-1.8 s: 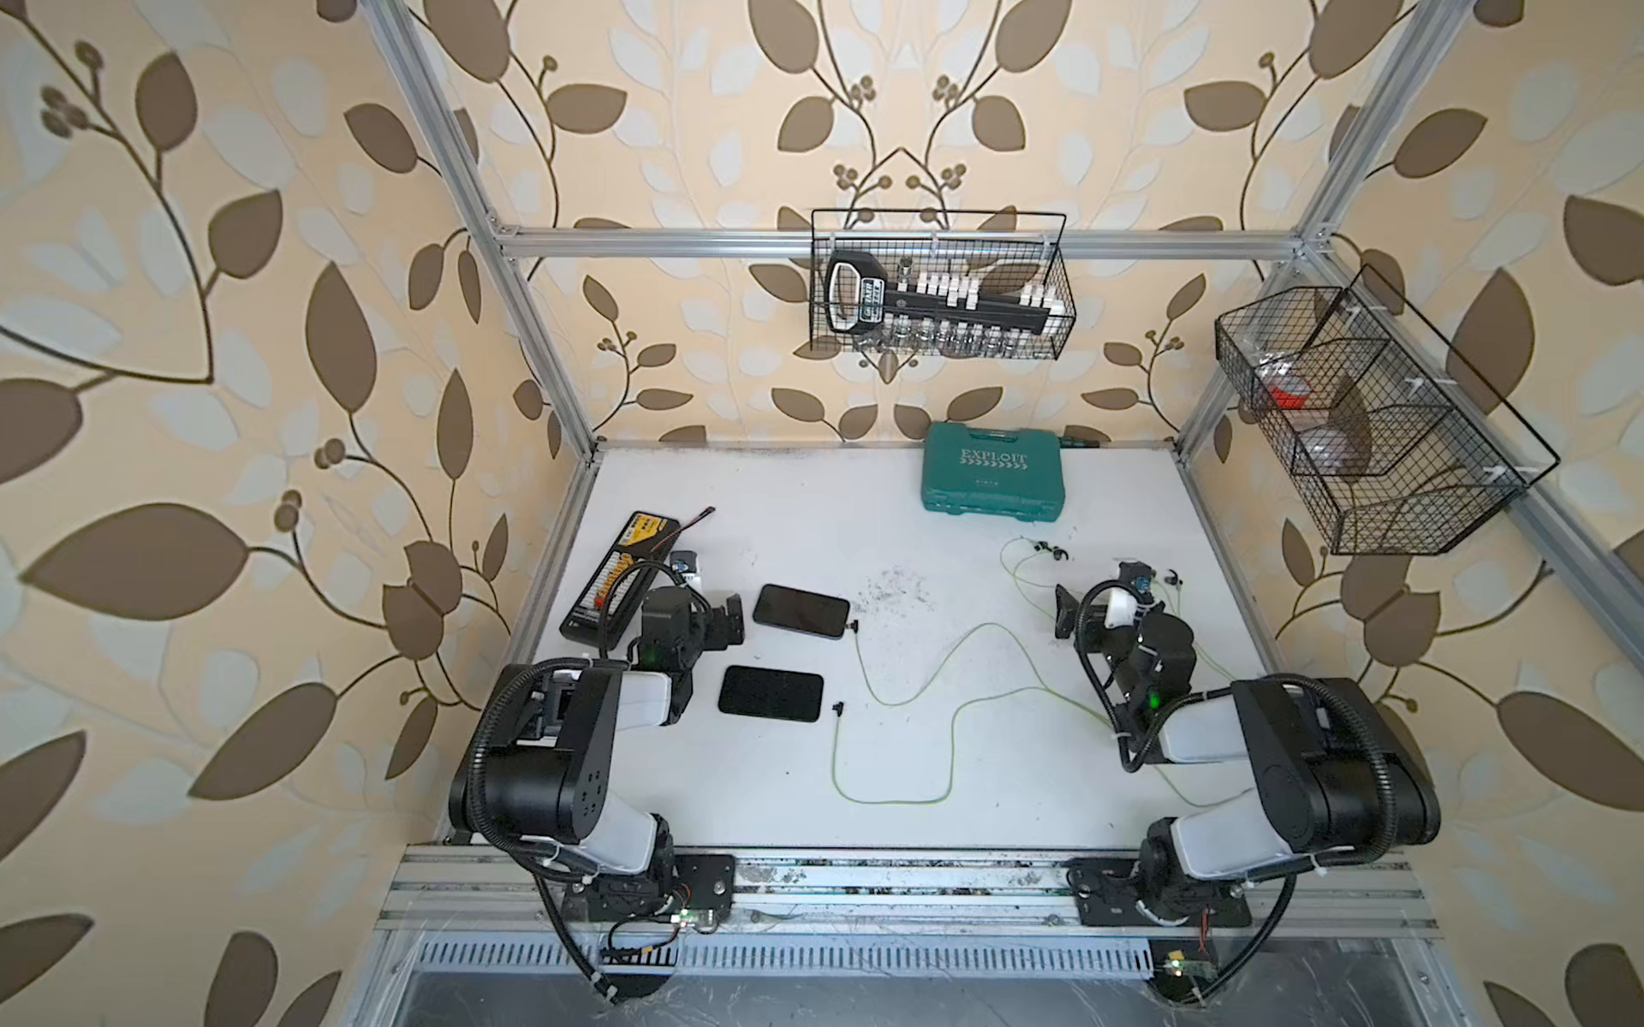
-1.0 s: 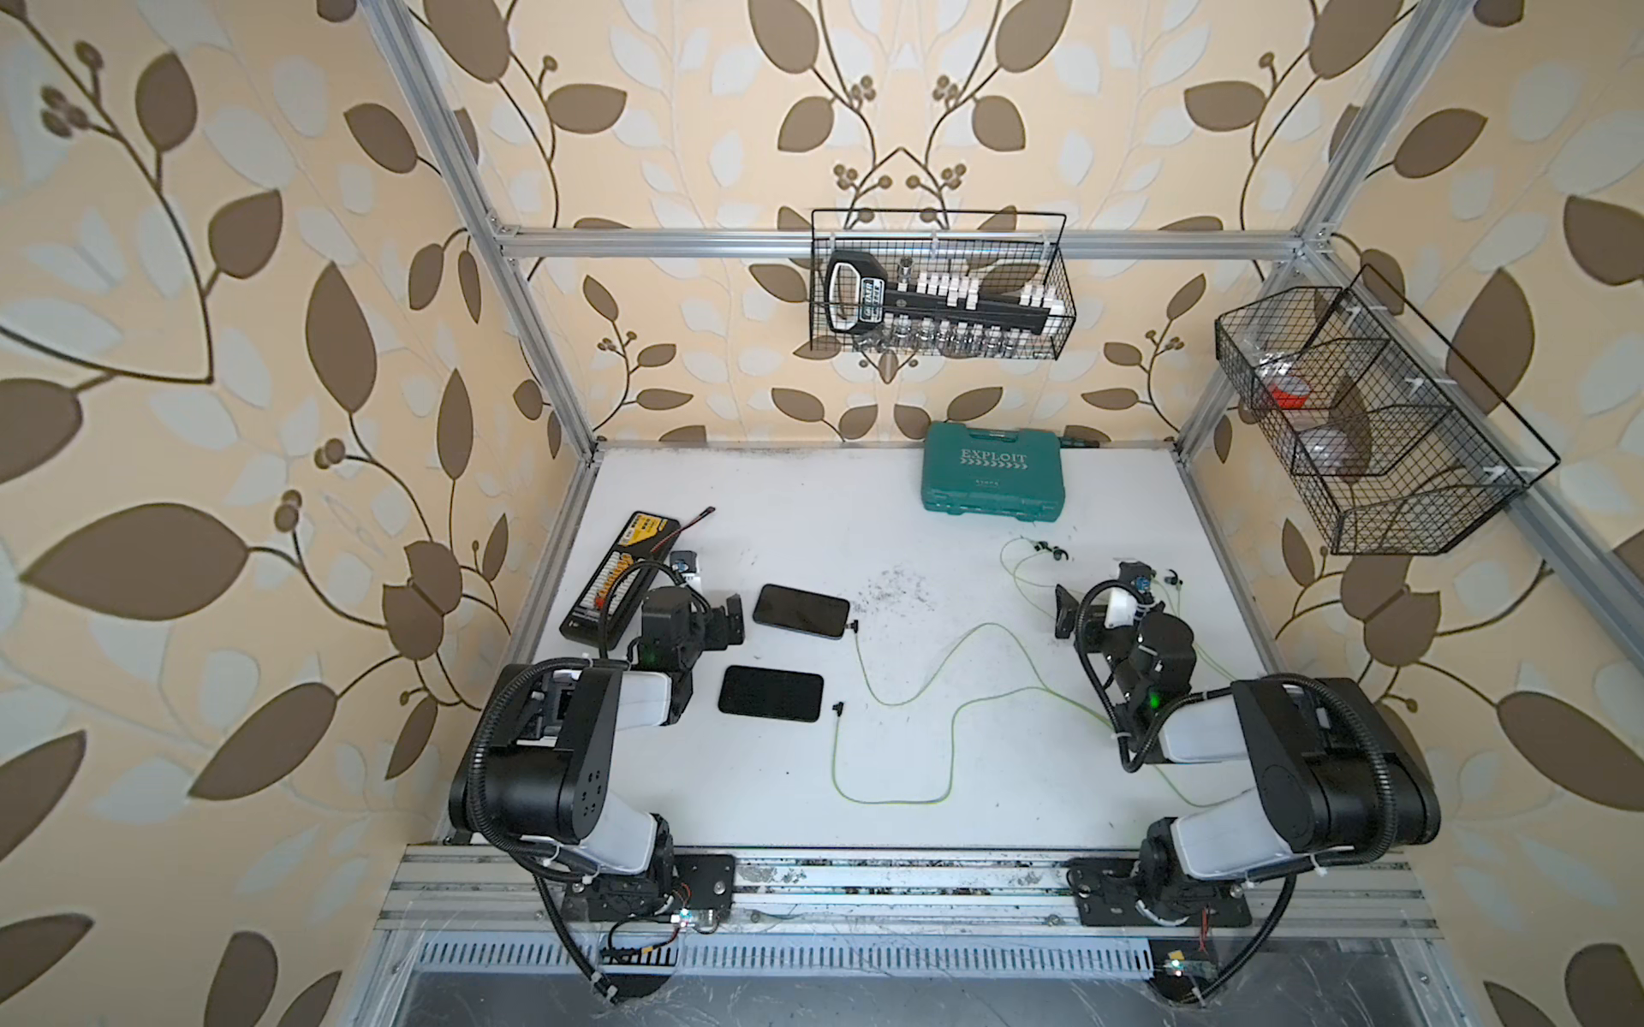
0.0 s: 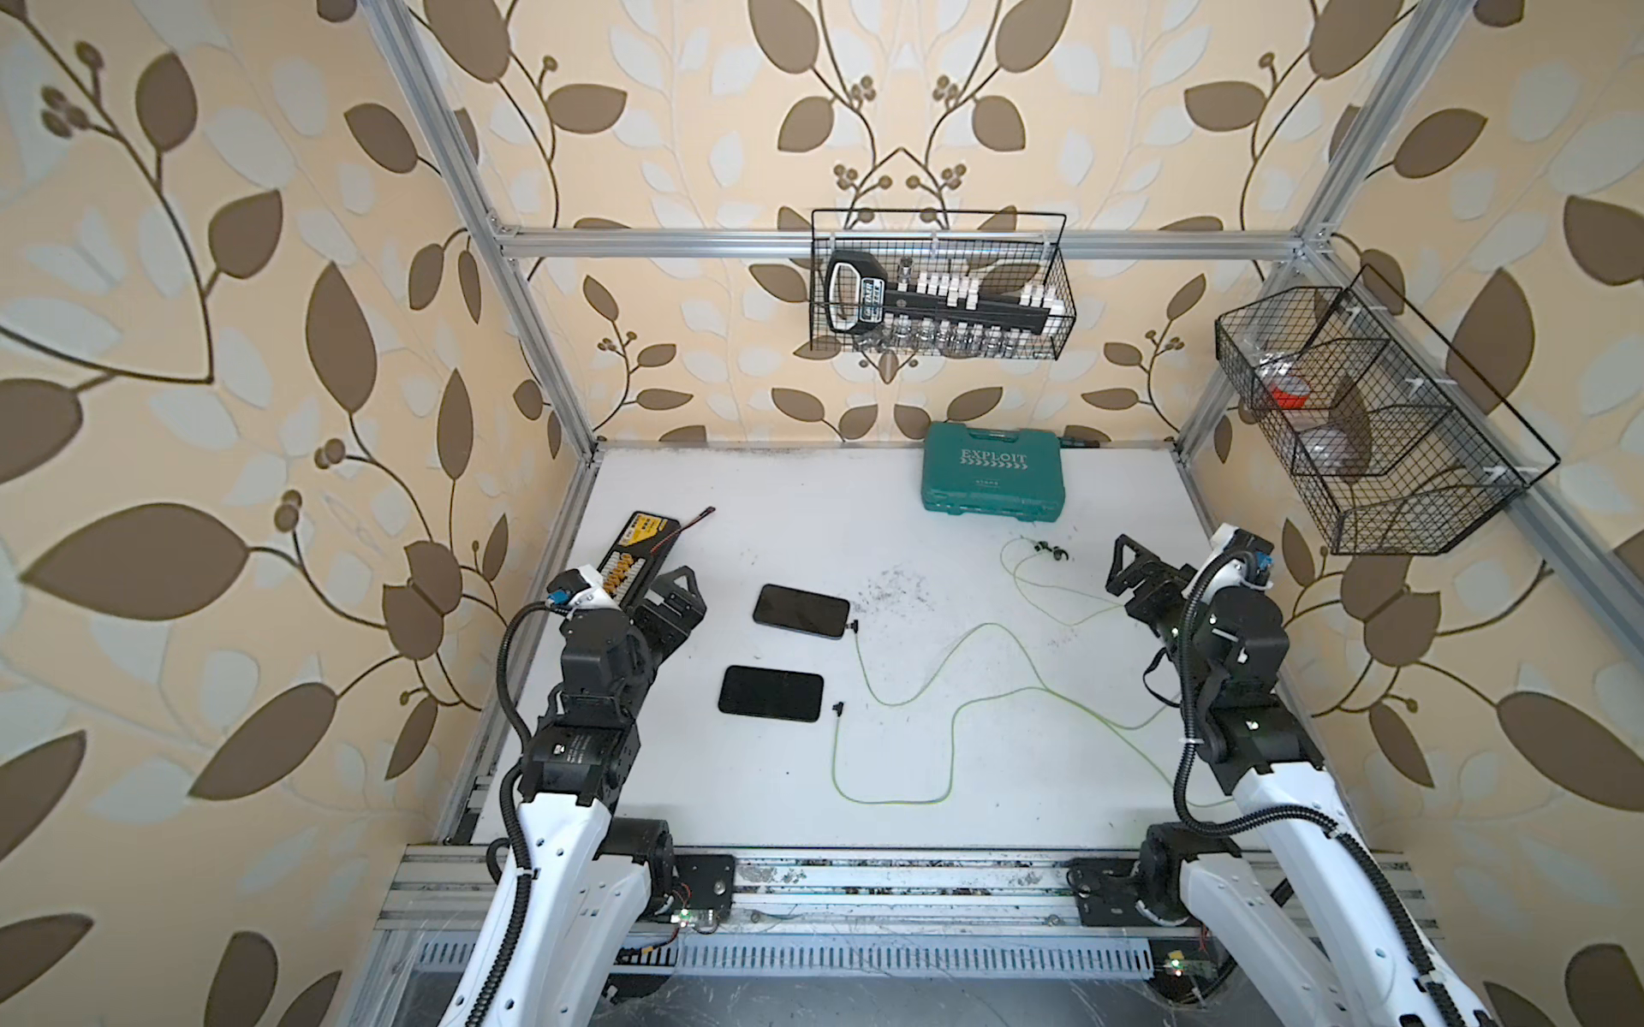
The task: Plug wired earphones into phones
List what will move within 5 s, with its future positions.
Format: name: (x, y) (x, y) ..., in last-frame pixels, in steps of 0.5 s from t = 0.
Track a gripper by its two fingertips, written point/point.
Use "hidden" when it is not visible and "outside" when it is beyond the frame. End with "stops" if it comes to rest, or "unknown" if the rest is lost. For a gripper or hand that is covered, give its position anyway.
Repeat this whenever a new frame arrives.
robot's left gripper: (645, 614)/(687, 571) (682, 650)/(734, 605) (692, 671)/(745, 626) (684, 663)/(737, 618) (685, 663)/(737, 619) (686, 659)/(737, 615) (685, 661)/(737, 616) (731, 643)/(774, 617) (849, 604)/(878, 617) (904, 593)/(926, 611) (912, 592)/(925, 602)
robot's right gripper: (1121, 539)/(1179, 567) (1007, 586)/(1051, 595) (878, 649)/(911, 645) (870, 650)/(890, 650) (860, 631)/(875, 633) (852, 625)/(863, 627) (851, 622)/(855, 624) (869, 591)/(871, 591) (918, 546)/(920, 545) (914, 553)/(917, 552) (907, 565)/(910, 563)

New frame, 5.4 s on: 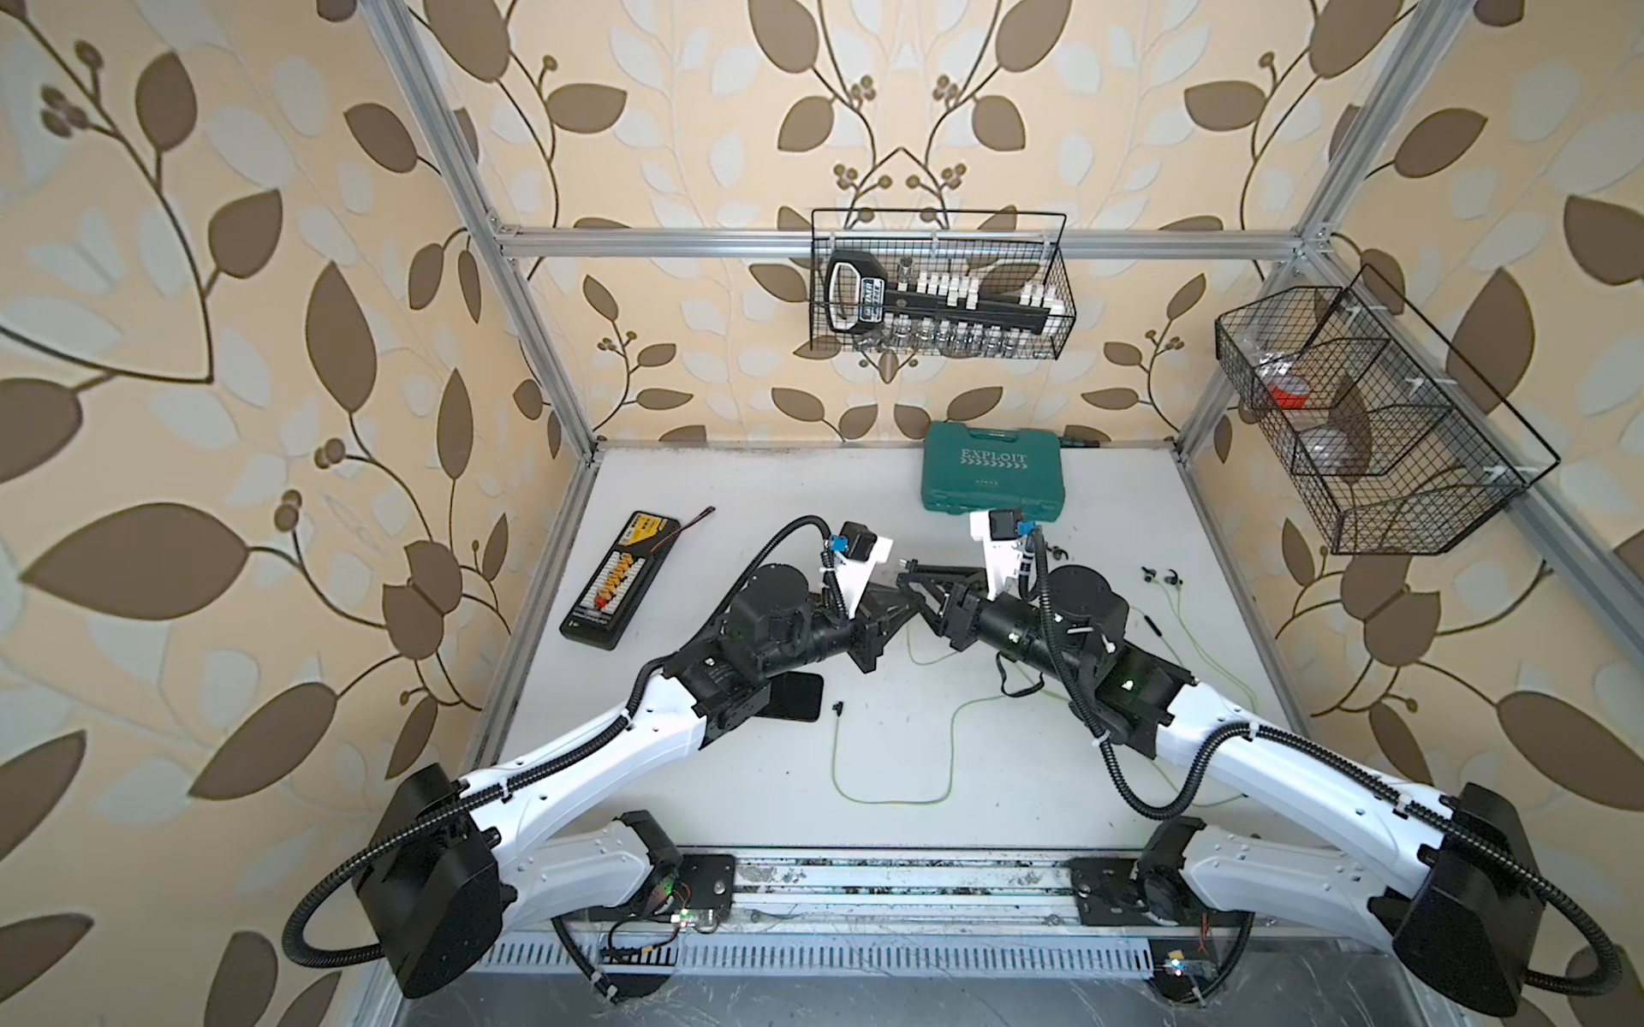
robot's left gripper: (922, 599)/(924, 601) (926, 611)/(927, 613) (930, 621)/(931, 622) (930, 621)/(931, 622) (929, 620)/(930, 622) (902, 585)/(943, 634) (801, 546)/(872, 562) (767, 599)/(824, 565) (793, 631)/(825, 581) (804, 640)/(827, 589) (803, 640)/(820, 595)
robot's right gripper: (900, 578)/(915, 572) (930, 579)/(940, 570) (923, 588)/(929, 582) (920, 589)/(925, 584) (921, 588)/(923, 586) (934, 579)/(935, 579) (953, 567)/(954, 567) (941, 600)/(942, 600) (944, 601)/(946, 601) (936, 609)/(938, 608) (930, 615)/(931, 615)

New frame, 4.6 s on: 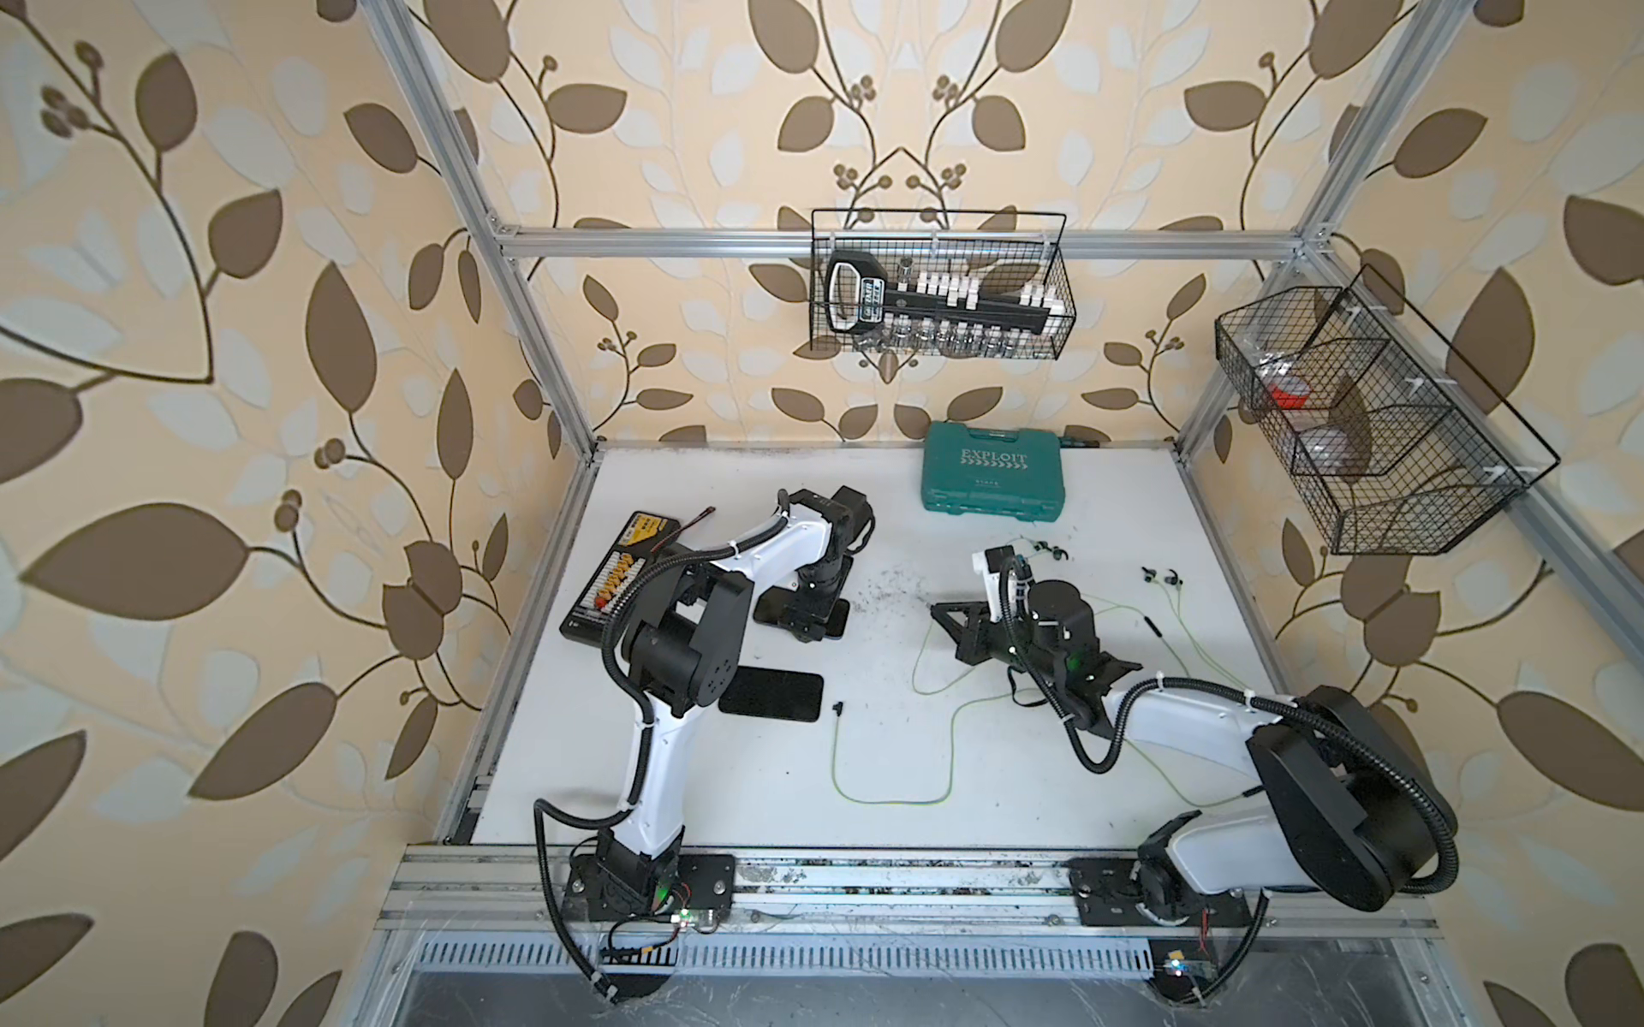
robot's right gripper: (934, 610)/(935, 610) (929, 615)/(931, 615) (927, 617)/(928, 617) (926, 618)/(927, 617) (913, 628)/(915, 627) (888, 643)/(890, 642) stops

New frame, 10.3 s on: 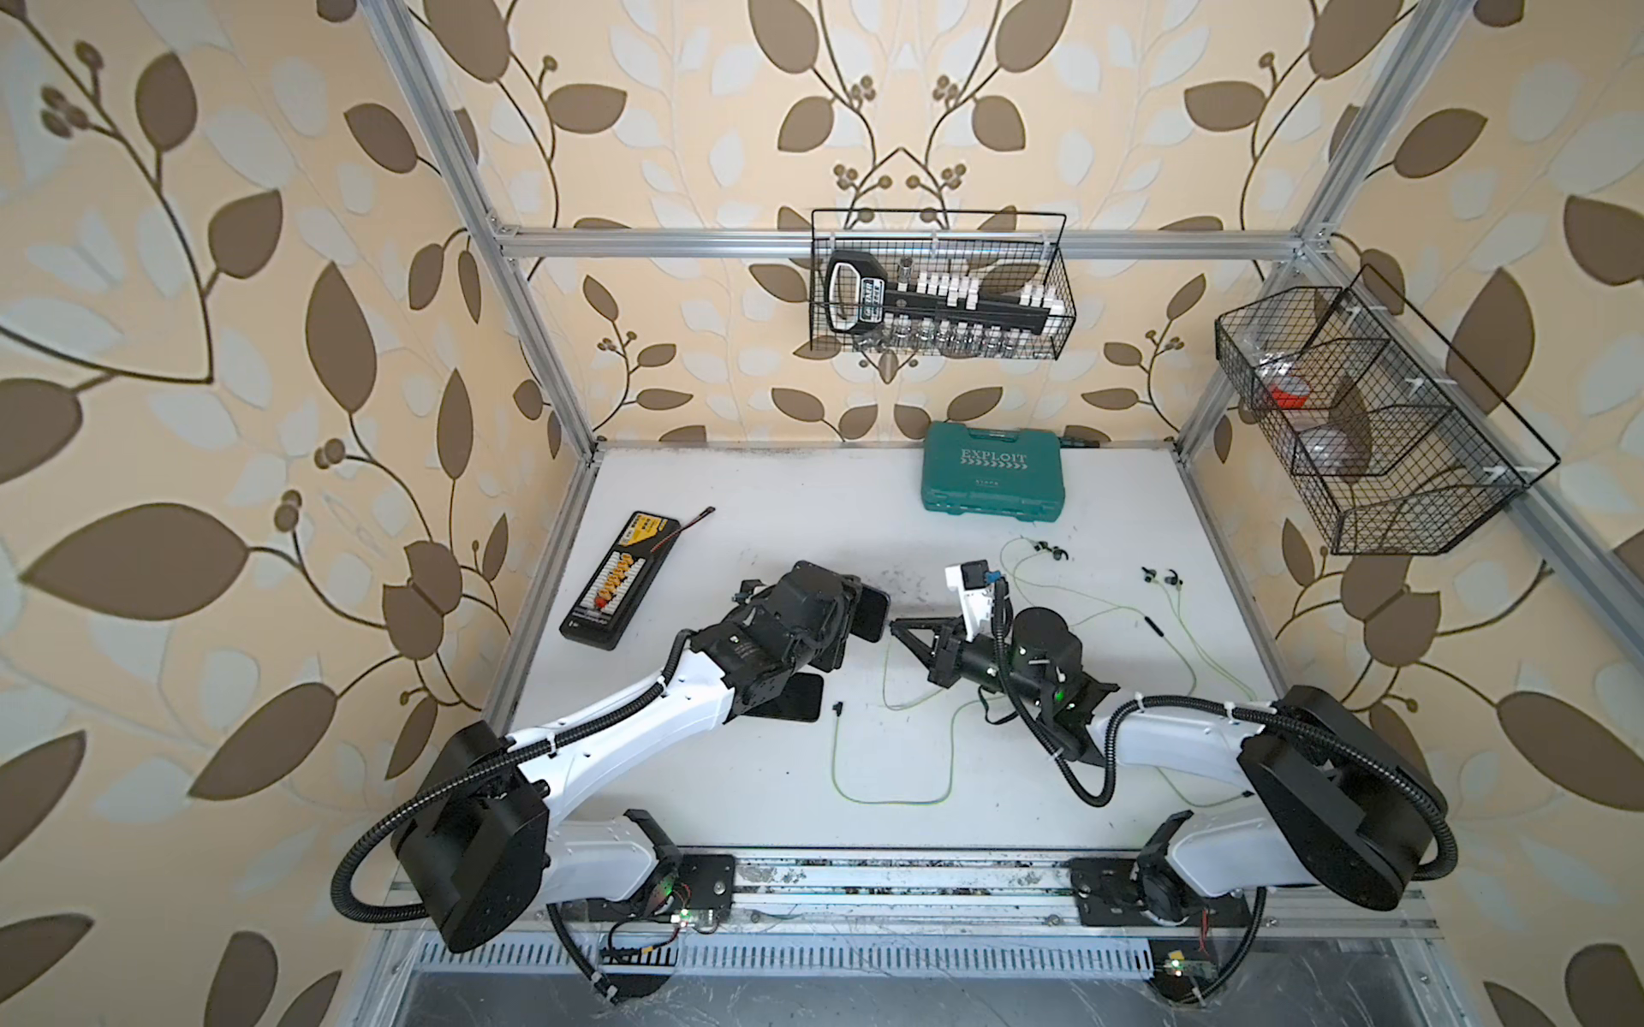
robot's left gripper: (846, 627)/(858, 582) (849, 633)/(861, 589) (852, 637)/(865, 593) (856, 638)/(870, 594) (854, 637)/(867, 593) (856, 631)/(868, 587) (856, 632)/(869, 588) (863, 632)/(878, 589) (872, 635)/(888, 592) (870, 636)/(890, 594) (849, 627)/(869, 584)

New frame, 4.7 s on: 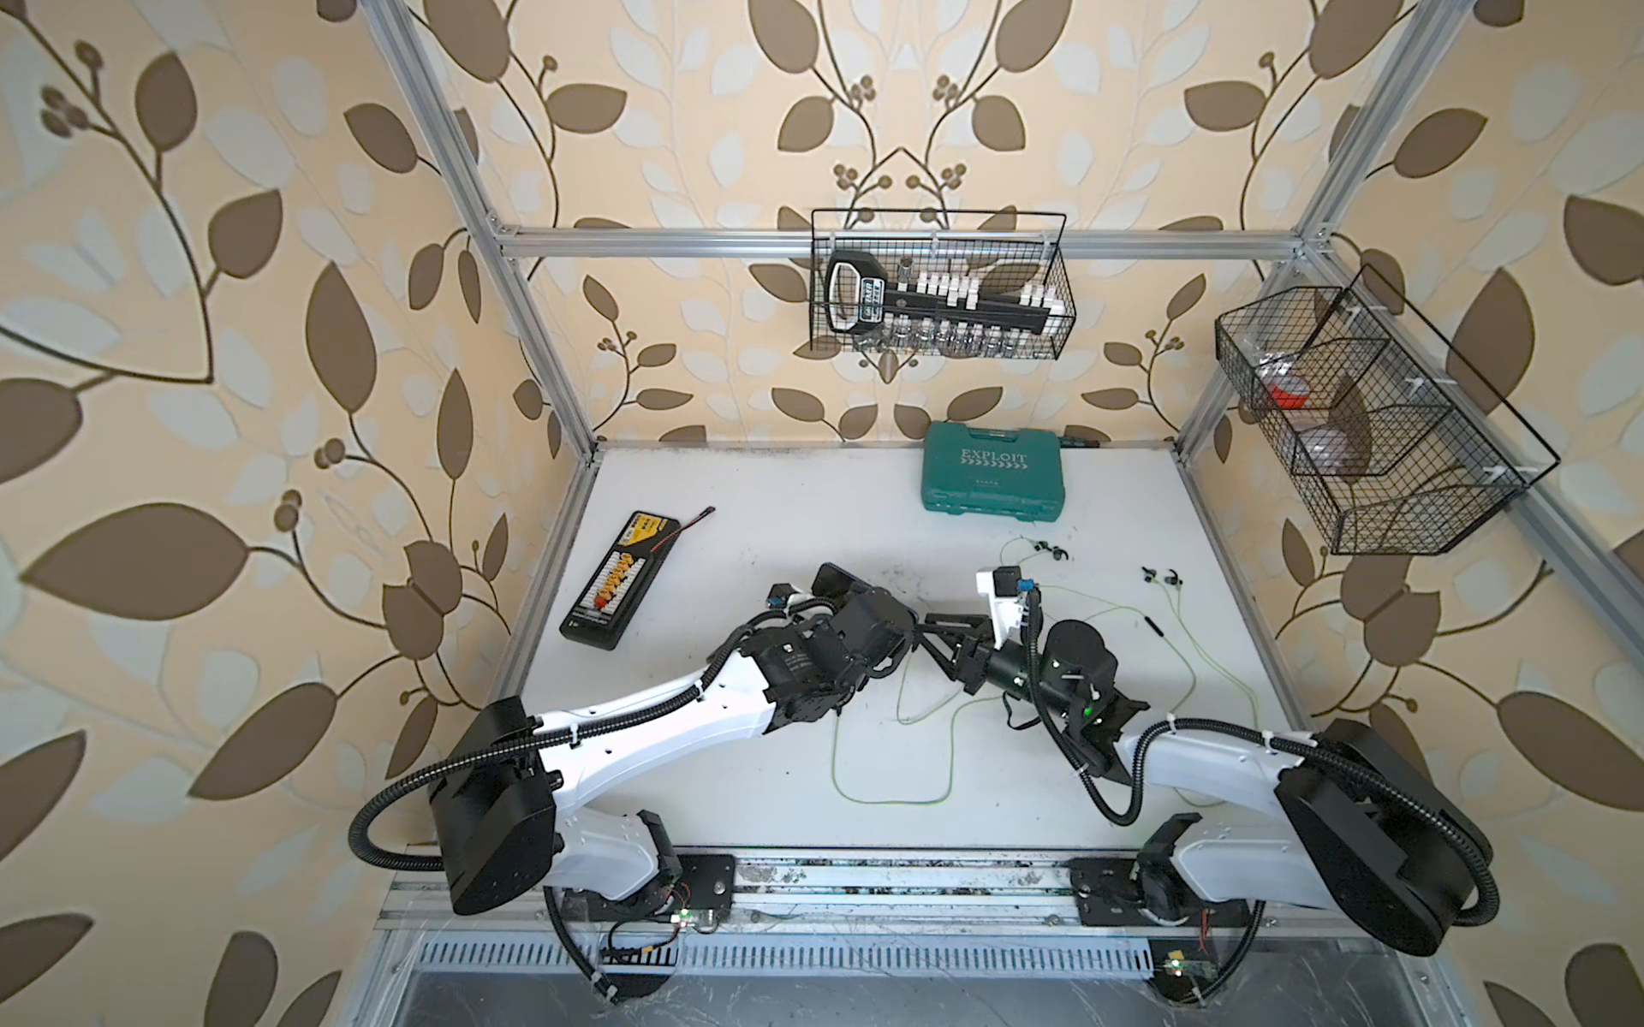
black smartphone: (863, 608) (855, 601) (849, 596) (852, 599) (852, 602) (850, 602) (831, 586) (812, 569) stops
robot's left gripper: (862, 636)/(883, 594) (846, 622)/(866, 580) (851, 624)/(871, 581) (857, 628)/(877, 585) (858, 631)/(875, 587) (858, 634)/(876, 591) (816, 612)/(830, 567) (818, 595)/(826, 554) (816, 583)/(819, 545) (813, 594)/(821, 541) (737, 634)/(770, 572)
robot's right gripper: (914, 629)/(925, 620) (911, 633)/(919, 625) (907, 635)/(912, 630) (909, 632)/(909, 631) (907, 630)/(907, 629) (907, 633)/(909, 631) (924, 612)/(945, 598) (954, 597)/(980, 592) (955, 601)/(982, 598) (957, 602)/(983, 599) (938, 606)/(964, 604)

